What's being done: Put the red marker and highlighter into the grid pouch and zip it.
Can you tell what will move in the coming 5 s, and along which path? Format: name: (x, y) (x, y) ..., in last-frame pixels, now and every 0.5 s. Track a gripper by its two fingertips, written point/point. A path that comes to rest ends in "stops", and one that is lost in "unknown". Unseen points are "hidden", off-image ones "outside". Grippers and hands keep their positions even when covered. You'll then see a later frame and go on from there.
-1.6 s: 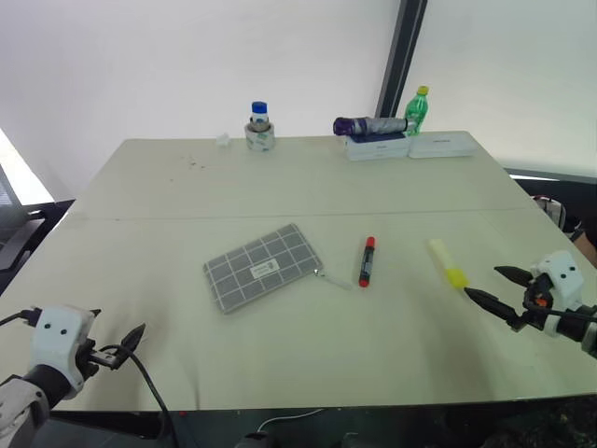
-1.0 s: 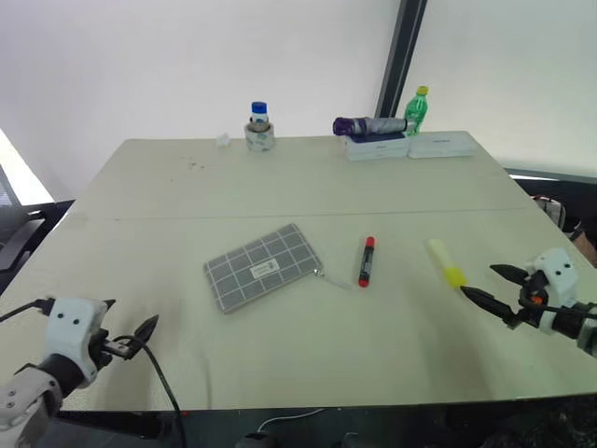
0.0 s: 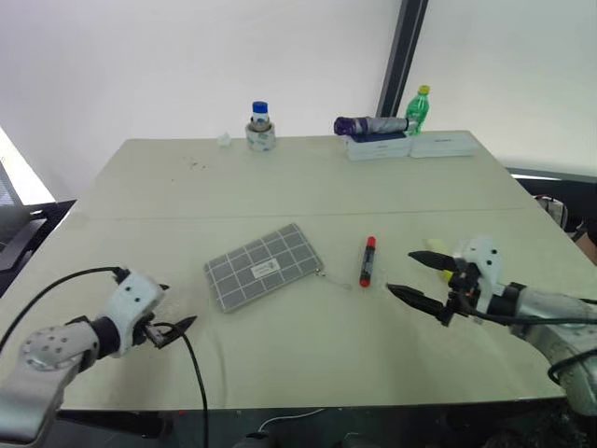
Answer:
grey grid pouch: (263, 267) (263, 267) (263, 267) (258, 267) (253, 267) (249, 267) (248, 266) (247, 239) (260, 245) (273, 250) (298, 249)
yellow highlighter: (448, 264) (448, 264) (448, 264) (444, 261) (441, 258) (438, 257) (438, 257) hidden (438, 257) stops
left gripper: (170, 287)/(197, 316) (183, 277)/(203, 312) (197, 266)/(210, 305) (207, 262)/(215, 301) (216, 257)/(219, 296) (224, 266)/(223, 292) (230, 283)/(227, 290) (217, 254)/(222, 259) (228, 261)/(233, 265) (241, 265)/(246, 270) (265, 265)/(270, 270)
right gripper: (386, 285)/(408, 254) (357, 270)/(374, 248) (334, 246)/(340, 240) (323, 255)/(329, 246) (312, 263)/(318, 253) (306, 267)/(312, 256) (309, 260)/(314, 250) (323, 222)/(342, 205) (313, 239)/(329, 225) (310, 239)/(314, 236) (277, 267)/(281, 262)

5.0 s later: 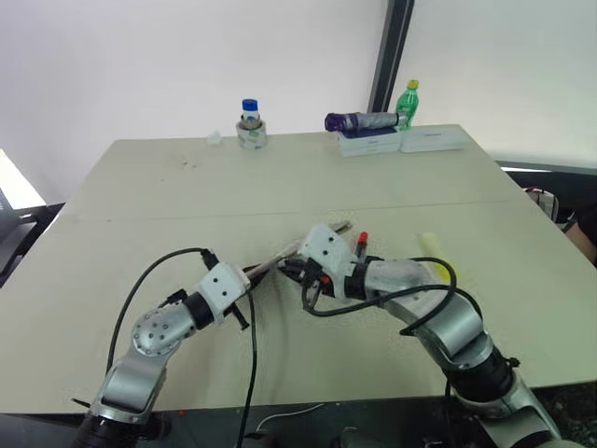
grey grid pouch: (298, 249) (289, 242) (280, 235) (278, 233) (283, 235) (287, 234) (293, 239) (307, 247) (318, 248) (323, 243) (329, 243)
red marker: (359, 258) (359, 258) (359, 258) (365, 254) (374, 244) (357, 236) (356, 237) (347, 246) (337, 246) (328, 240) (335, 242)
left gripper: (265, 265)/(270, 270) (257, 258)/(261, 263) (249, 251)/(253, 257) (248, 249)/(252, 255) (252, 251)/(256, 257) (255, 250)/(259, 256) (259, 253)/(263, 259) (274, 260)/(276, 266) (283, 260)/(286, 266) (285, 254)/(290, 260) (290, 254)/(295, 261)
right gripper: (277, 267)/(281, 262) (309, 268)/(317, 262) (340, 268)/(353, 262) (360, 262)/(370, 257) (371, 247)/(378, 242) (367, 245)/(372, 236) (367, 246)/(372, 236) (357, 252)/(361, 242) (366, 253)/(372, 238) (394, 252)/(403, 230) (428, 262)/(448, 252)

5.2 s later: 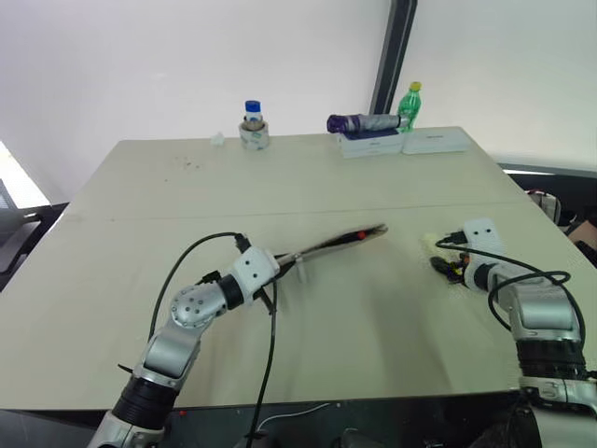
grey grid pouch: (331, 243) (321, 240) (320, 241) (327, 247) (338, 253) (348, 258) (349, 254) (341, 243) (343, 245) (338, 235) (342, 232)
red marker: (337, 242) (325, 240) (324, 242) (332, 247) (341, 251) (351, 255) (356, 257) hidden hidden hidden hidden
yellow highlighter: (442, 258) (424, 243) (401, 244) (388, 252) (382, 258) (374, 265) (368, 257) (366, 241) (368, 238) (357, 216) (357, 206)
left gripper: (292, 254)/(297, 260) (284, 251)/(288, 256) (283, 251)/(287, 257) (290, 256)/(293, 262) (300, 262)/(301, 268) (310, 267)/(311, 273) (310, 263)/(311, 269) (300, 253)/(305, 259) (301, 252)/(306, 257) (303, 243)/(308, 248) (312, 240)/(317, 244)
right gripper: (431, 259)/(450, 250) (420, 250)/(431, 235) (403, 254)/(408, 236) (391, 262)/(395, 244) (381, 269)/(385, 247) (367, 277)/(372, 248) (374, 268)/(380, 240) (391, 244)/(397, 233) (377, 242)/(381, 238) (356, 242)/(364, 232) (330, 245)/(340, 232)

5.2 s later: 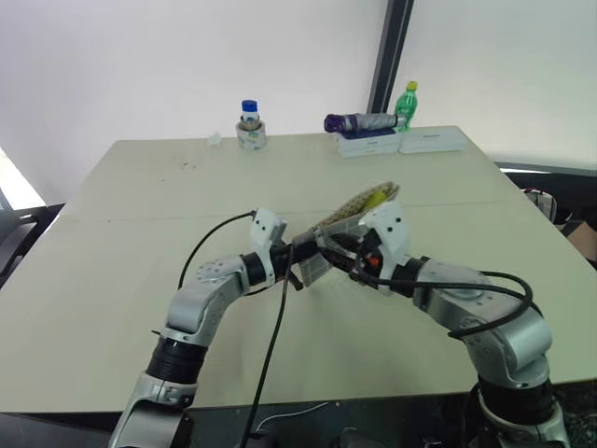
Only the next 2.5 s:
grey grid pouch: (347, 234) (352, 237) (343, 243) (328, 249) (314, 247) (305, 246)
left gripper: (318, 241)/(322, 245) (323, 245)/(326, 250) (316, 247)/(320, 252) (298, 254)/(302, 259) (286, 258)/(292, 263) (269, 245)/(290, 273)
right gripper: (319, 248)/(329, 236) (315, 249)/(324, 239) (326, 247)/(329, 244) (361, 246)/(371, 235) (379, 250)/(398, 231) (391, 257)/(412, 234)

